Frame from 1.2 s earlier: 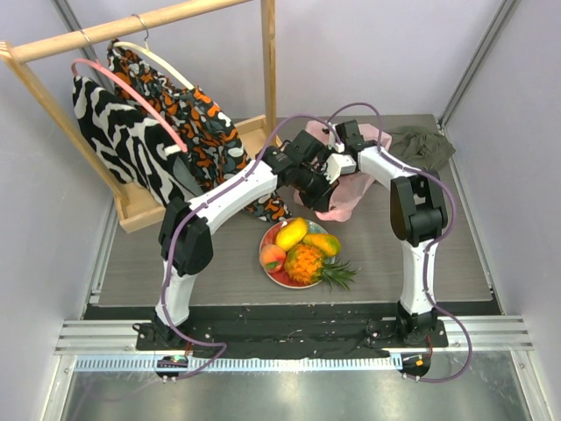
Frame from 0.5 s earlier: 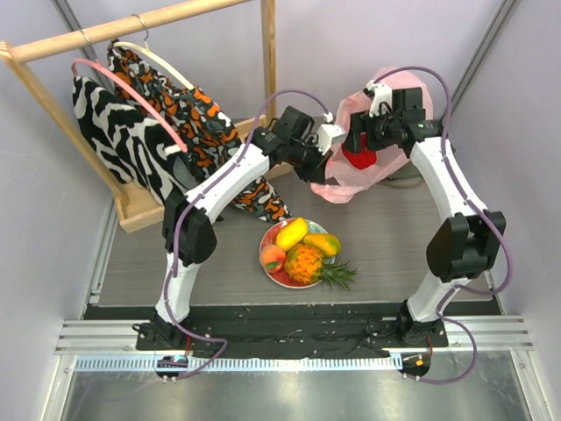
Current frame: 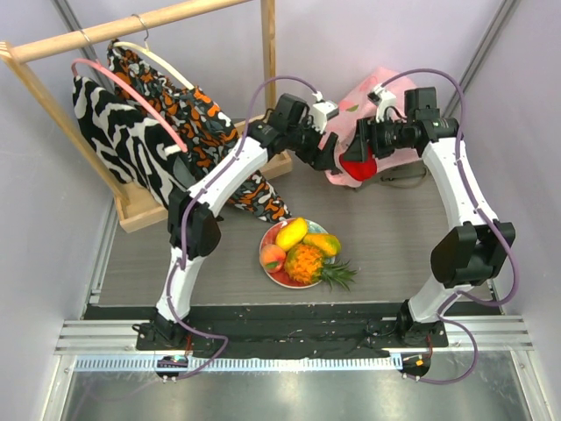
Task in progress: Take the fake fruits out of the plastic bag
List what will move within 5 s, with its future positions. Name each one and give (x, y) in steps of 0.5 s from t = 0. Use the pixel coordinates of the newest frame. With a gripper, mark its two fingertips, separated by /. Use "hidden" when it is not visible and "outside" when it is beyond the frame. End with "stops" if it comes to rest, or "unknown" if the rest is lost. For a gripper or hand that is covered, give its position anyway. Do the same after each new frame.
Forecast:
pink plastic bag: (373, 128) (382, 148) stops
red bell pepper: (359, 166) (332, 195) (314, 212) (305, 222) (301, 230) (303, 230) (306, 228) (307, 226) (311, 224) (315, 225) (315, 229)
robot's left gripper: (320, 154)/(335, 167) (272, 130)/(293, 150) (271, 149)/(290, 169) (272, 150)/(290, 170) (272, 150)/(290, 170) (273, 151)/(291, 171) (273, 151)/(291, 171) (274, 152)/(292, 172) (274, 153)/(292, 173) (275, 156)/(292, 176) (274, 163)/(291, 182)
robot's right gripper: (343, 158)/(359, 153) (310, 203)/(319, 190) (298, 216)/(306, 203) (290, 229)/(297, 217) (285, 236)/(293, 224) (286, 240)/(296, 224) (287, 239)/(299, 223) (290, 239)/(302, 221) (296, 238)/(303, 220) (301, 240)/(307, 220) (303, 242)/(308, 224)

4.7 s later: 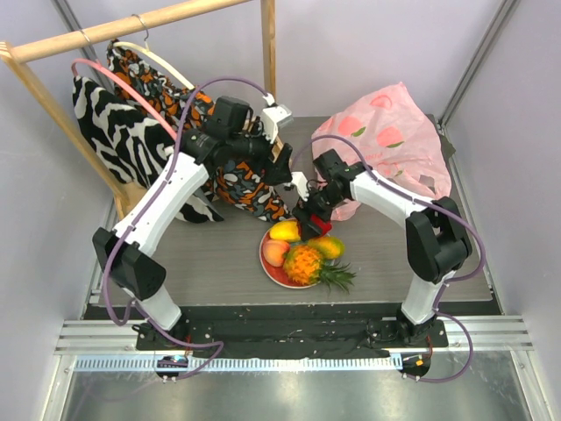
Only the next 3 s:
robot's left gripper: (275, 159)/(292, 178) (273, 164)/(290, 184) (273, 165)/(290, 184) (275, 166)/(291, 185) (260, 160)/(279, 185) (213, 184)/(237, 211) (156, 214)/(192, 217)
robot's right gripper: (303, 237)/(309, 219) (303, 243)/(308, 224) (303, 244)/(309, 224) (296, 229)/(304, 209) (332, 158)/(352, 146) (384, 140)/(416, 137) (391, 163)/(424, 163)

